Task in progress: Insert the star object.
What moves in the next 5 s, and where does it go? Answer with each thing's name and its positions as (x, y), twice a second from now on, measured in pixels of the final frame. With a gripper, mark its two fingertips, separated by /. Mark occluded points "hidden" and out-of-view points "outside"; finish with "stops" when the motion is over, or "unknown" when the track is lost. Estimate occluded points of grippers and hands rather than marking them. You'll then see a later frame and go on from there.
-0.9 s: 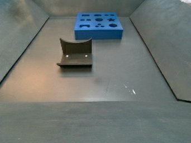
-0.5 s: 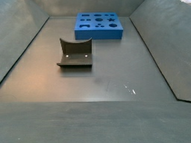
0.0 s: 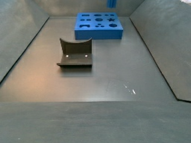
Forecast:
blue star peg: (112, 0) (114, 3) (115, 7) (114, 9) (114, 9) (113, 9) (113, 10) (113, 12) (112, 17) (112, 19) (112, 19)
robot gripper: outside outside outside (111, 1)/(119, 3) (111, 1)/(119, 3) (111, 1)/(118, 4) (110, 1)/(118, 4) (110, 4)/(118, 7) (109, 9)/(117, 11) (109, 11)/(117, 13) (110, 12)/(117, 14)

